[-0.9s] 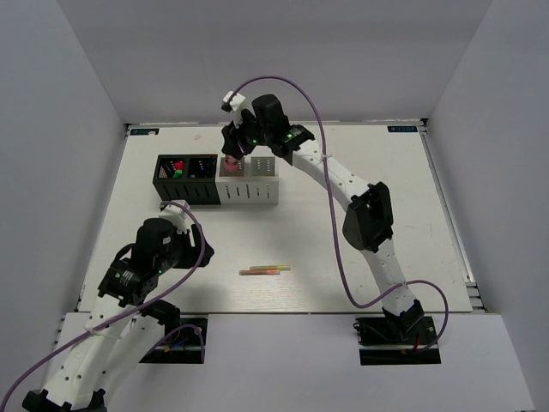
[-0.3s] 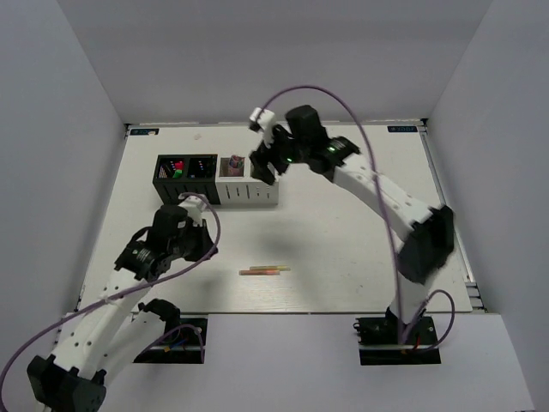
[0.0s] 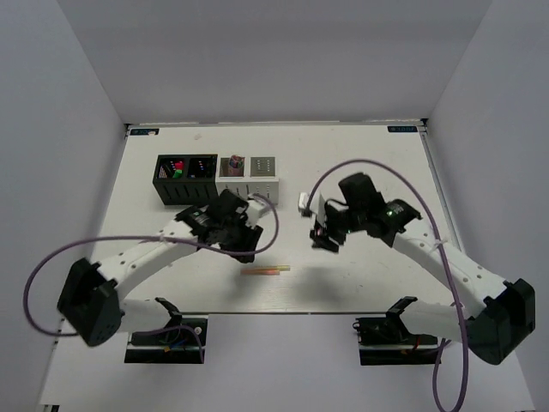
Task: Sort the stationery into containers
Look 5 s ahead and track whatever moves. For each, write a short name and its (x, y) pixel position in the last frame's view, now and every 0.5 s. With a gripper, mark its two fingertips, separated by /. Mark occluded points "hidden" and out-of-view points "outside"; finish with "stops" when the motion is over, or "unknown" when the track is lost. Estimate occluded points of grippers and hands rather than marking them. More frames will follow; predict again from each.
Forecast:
yellow highlighter pen: (270, 268) (270, 268) (270, 268) (270, 268) (269, 269) (269, 269) (269, 269) (268, 269) (268, 269) (270, 260) (273, 223)
orange highlighter pen: (259, 273) (259, 273) (259, 273) (259, 273) (259, 273) (259, 273) (259, 273) (259, 273) (259, 277) (261, 287) (263, 294)
robot's left gripper: (243, 252)/(252, 259) (280, 247)/(284, 254) (287, 256)/(291, 265) (287, 257)/(291, 265) (284, 259)/(288, 268) (281, 255)/(285, 262) (283, 262)/(287, 270) (284, 260)/(288, 270) (281, 264)/(284, 274) (285, 259)/(285, 261) (290, 220)/(291, 222)
robot's right gripper: (311, 245)/(313, 227) (331, 257)/(331, 256) (337, 252)/(338, 247) (342, 256)/(344, 250) (344, 254)/(347, 247) (344, 256)/(349, 242) (346, 258)/(351, 244) (348, 258)/(354, 244) (349, 260)/(355, 243) stops

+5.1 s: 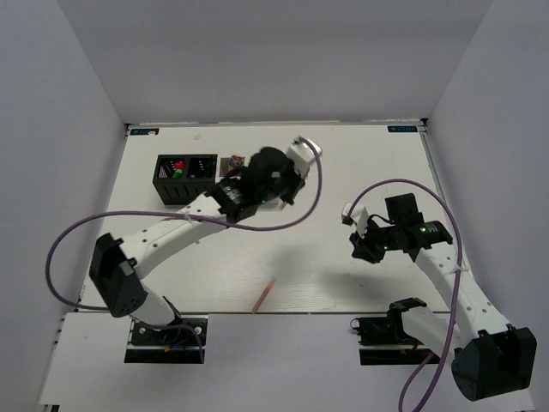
yellow highlighter pen: (276, 202) (263, 156) (263, 164) (260, 172) (260, 173) (260, 173) (260, 173) (260, 173) hidden (260, 173) (260, 173)
orange highlighter pen: (263, 294) (263, 294) (263, 294) (263, 294) (263, 294) (263, 294) (263, 294) (260, 281) (268, 180) (271, 163) (270, 167)
robot's left gripper: (301, 181)/(302, 181) (262, 126)/(264, 126) (259, 138)/(268, 139) (274, 157)/(274, 157) (250, 277)/(258, 283) (255, 281)/(267, 290) (265, 282)/(271, 286) (265, 274)/(266, 275) (273, 158)/(275, 158) (272, 140)/(274, 140) (263, 144)/(273, 146)
robot's right gripper: (352, 255)/(355, 250) (349, 255)/(349, 255) (345, 268)/(353, 244) (349, 253)/(350, 252) (339, 240)/(347, 234) (336, 237)/(355, 227) (337, 237)/(356, 227) (341, 235)/(356, 227) (336, 247)/(347, 234) (338, 246)/(344, 235) (336, 244)/(349, 227)

